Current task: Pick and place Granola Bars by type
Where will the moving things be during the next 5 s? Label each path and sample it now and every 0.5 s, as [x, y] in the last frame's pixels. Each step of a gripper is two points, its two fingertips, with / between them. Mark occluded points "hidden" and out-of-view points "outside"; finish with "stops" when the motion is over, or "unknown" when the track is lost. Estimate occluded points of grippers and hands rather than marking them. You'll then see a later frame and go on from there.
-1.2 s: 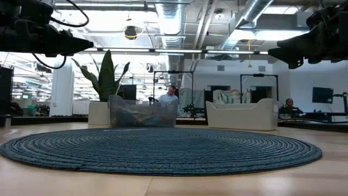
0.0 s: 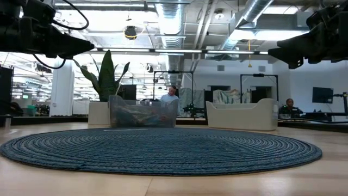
robot's left gripper: [93, 47]/[89, 45] [93, 47]/[89, 45] [93, 48]/[89, 44] [86, 41]/[77, 34] [90, 46]/[84, 40] stops

